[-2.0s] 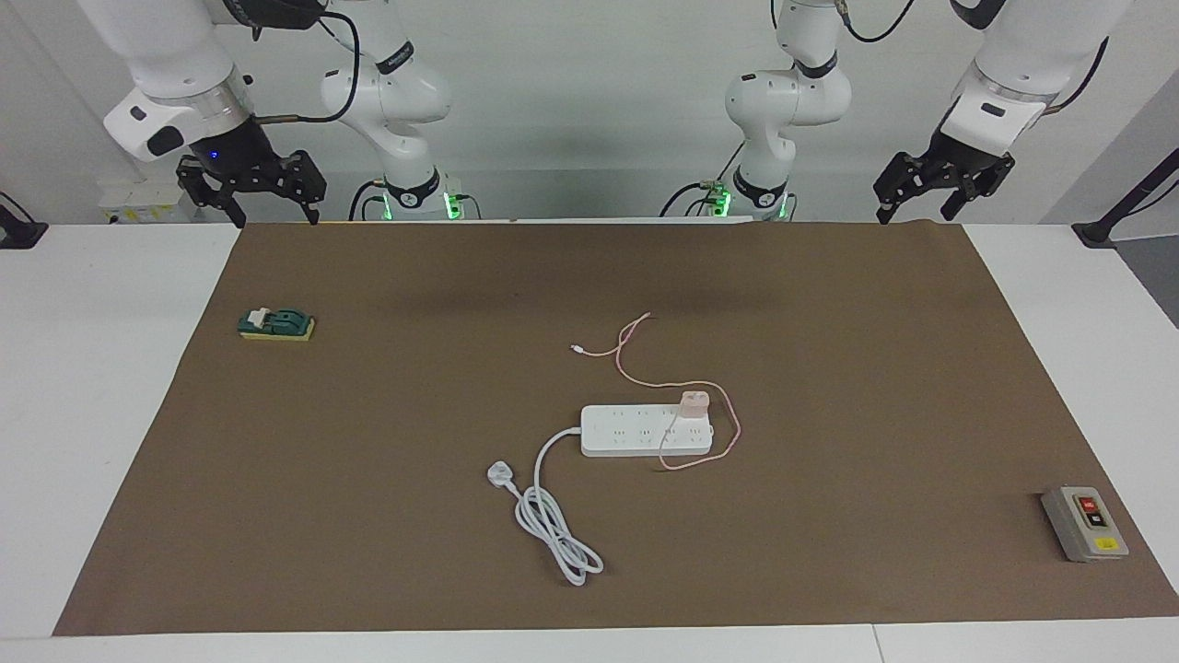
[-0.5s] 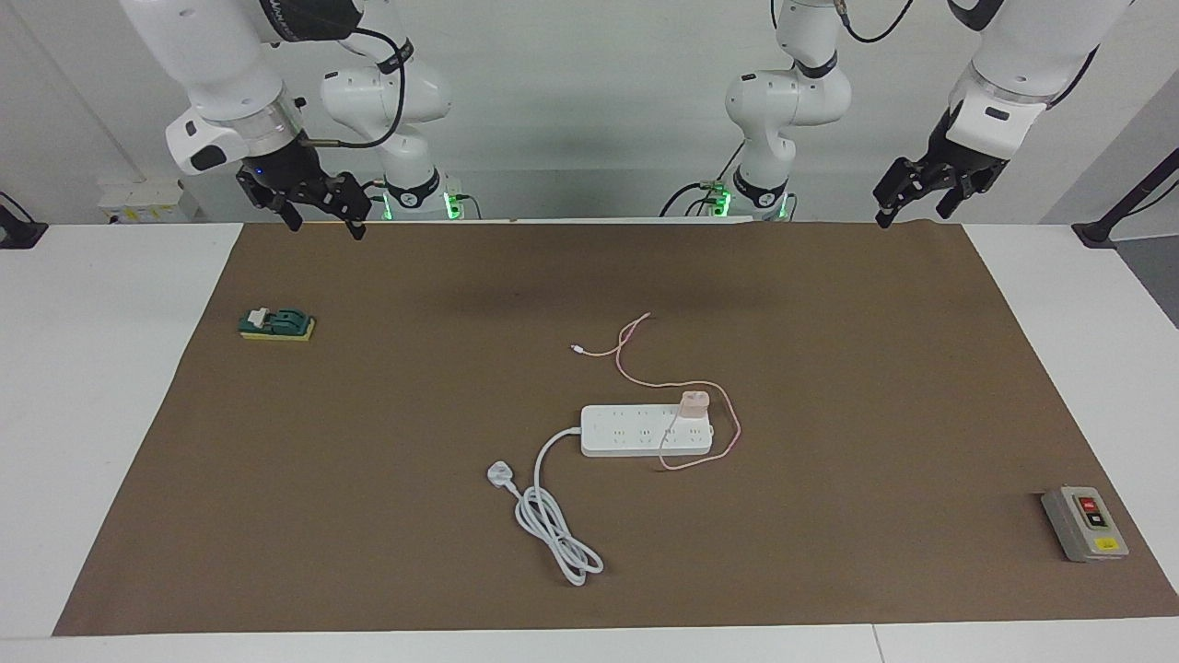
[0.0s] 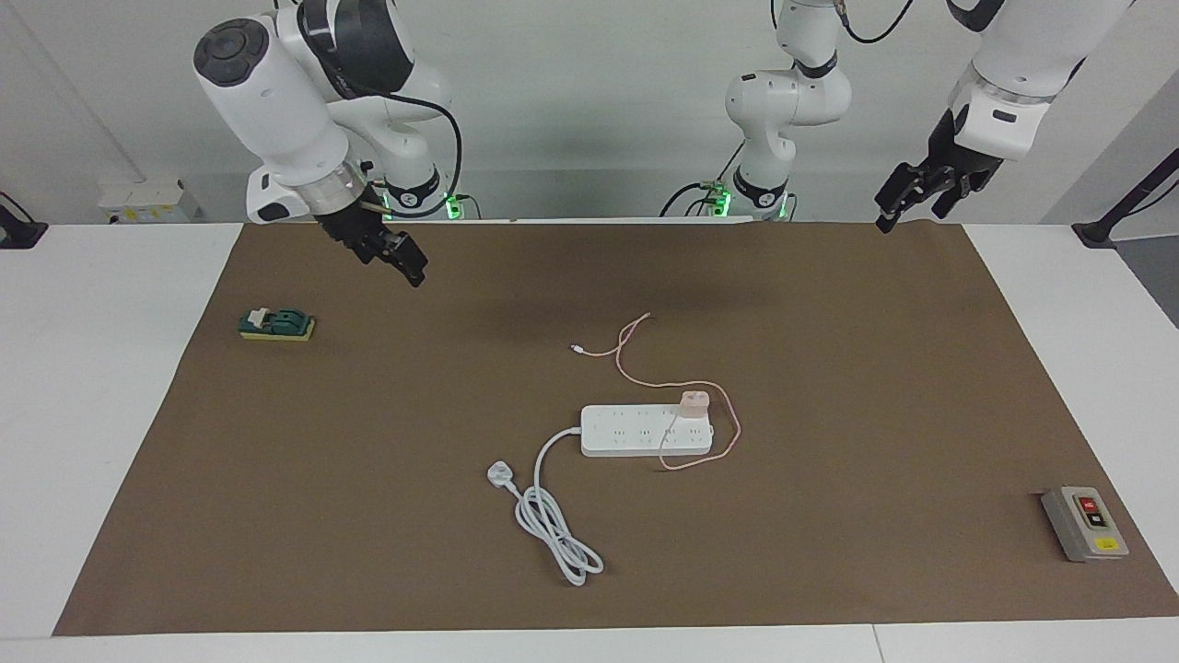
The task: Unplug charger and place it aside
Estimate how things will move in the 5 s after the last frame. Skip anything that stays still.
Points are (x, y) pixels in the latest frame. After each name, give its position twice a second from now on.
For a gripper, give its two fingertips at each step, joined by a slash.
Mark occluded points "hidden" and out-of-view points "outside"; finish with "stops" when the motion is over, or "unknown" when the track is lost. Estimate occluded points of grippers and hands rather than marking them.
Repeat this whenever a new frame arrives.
robot's left gripper: (887, 223)/(941, 212) (887, 223)/(941, 212) (887, 226)/(939, 213) (879, 243)/(924, 224) (880, 255)/(905, 224) (849, 307)/(835, 264) (782, 359)/(770, 311) (748, 376)/(735, 328) (737, 390)/(724, 343) (717, 414)/(706, 367) (709, 420)/(699, 373)
robot's right gripper: (372, 260)/(417, 281) (458, 303)/(486, 338) (498, 326)/(516, 367) (502, 332)/(519, 374) (503, 332)/(519, 373) (505, 331)/(520, 374) (542, 357)/(548, 402) (564, 383)/(565, 430) (578, 397)/(577, 445) (591, 397)/(594, 444) (596, 401)/(601, 447)

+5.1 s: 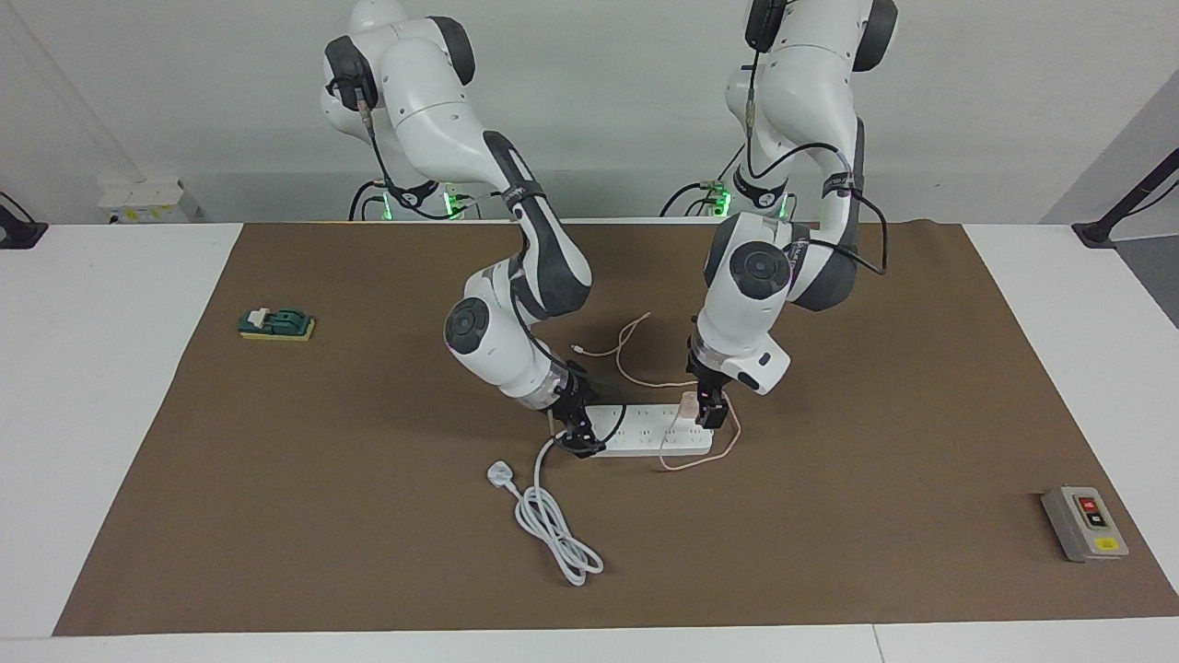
robot's left gripper: (704, 421)/(694, 374) (699, 423)/(689, 376) (699, 423)/(690, 376) (695, 423)/(686, 378) (694, 422)/(686, 378) (698, 422)/(689, 380) (700, 426)/(690, 385) (700, 426)/(692, 390) (696, 417)/(693, 402) stops

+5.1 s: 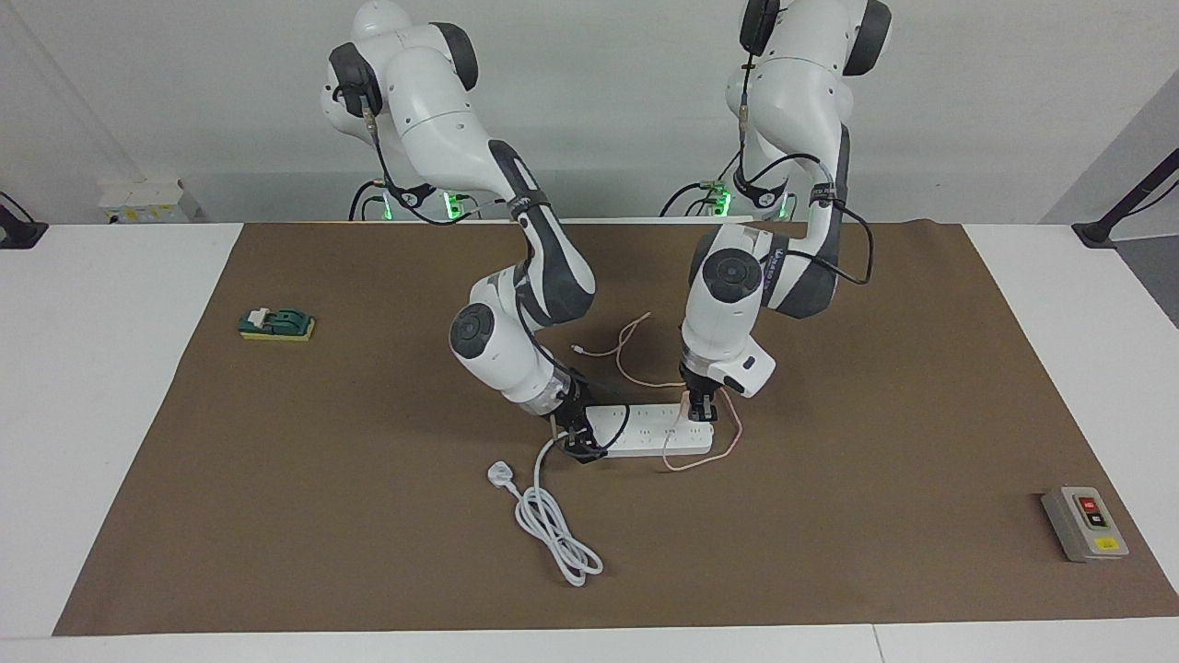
pink charger with cable: (695, 403) (698, 389) (706, 367) (722, 367) (766, 378) (833, 365) (863, 343) (850, 322) (835, 307) stops
robot's left gripper: (696, 417)/(693, 402) (696, 415)/(693, 399) (708, 374)/(706, 358) (717, 376)/(723, 361) (761, 384)/(773, 373) (826, 372)/(842, 366) (859, 345)/(874, 344) (840, 322)/(852, 326) (826, 304)/(837, 310) (826, 302)/(837, 308) (833, 303)/(859, 317)
robot's right gripper: (597, 411)/(602, 453) (596, 411)/(602, 453) (597, 411)/(602, 453) (598, 411)/(604, 456) (601, 406)/(608, 451) (588, 388)/(596, 435) (540, 363)/(548, 410) (468, 343)/(487, 382) (396, 338)/(436, 359) (319, 313)/(377, 316) (254, 264)/(320, 257)

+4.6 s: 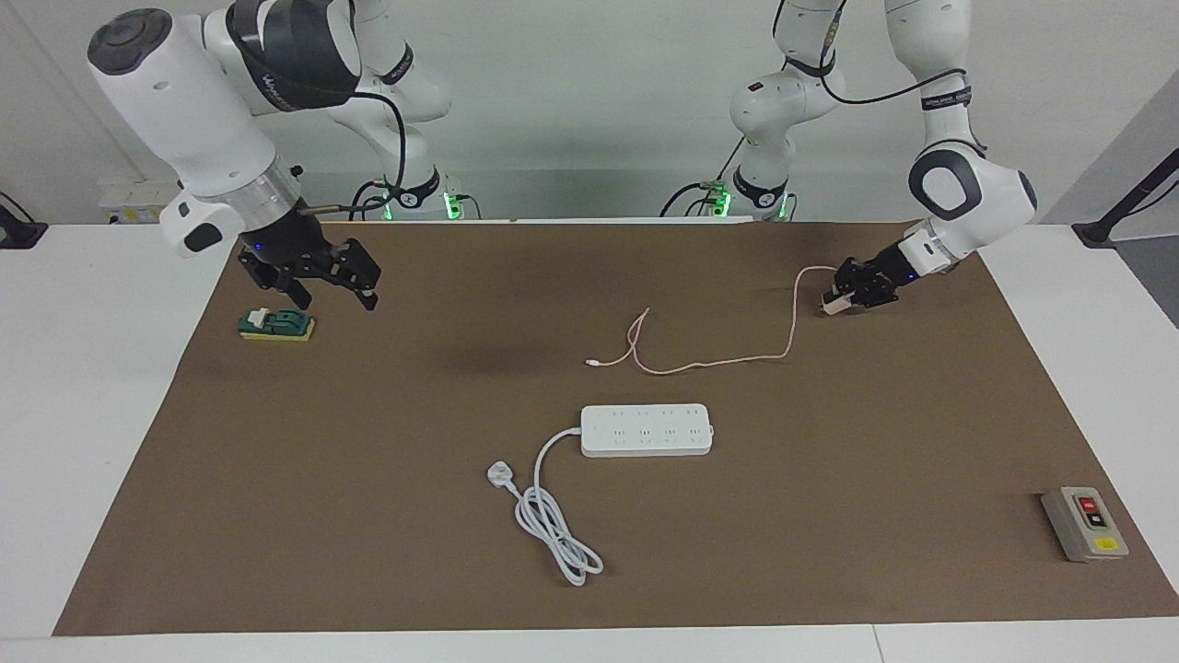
robot's left gripper: (828, 302)/(838, 308) (834, 301)/(863, 317) (848, 305)/(882, 322) (891, 298)/(931, 310) (893, 290)/(937, 287) (913, 248)/(960, 238) (923, 240)/(973, 227) (925, 235)/(976, 222) (903, 240)/(958, 230) (892, 244)/(949, 237) (889, 243)/(945, 236)
robot's right gripper: (310, 304)/(371, 305) (246, 253)/(313, 246) (237, 216)/(305, 212) stops

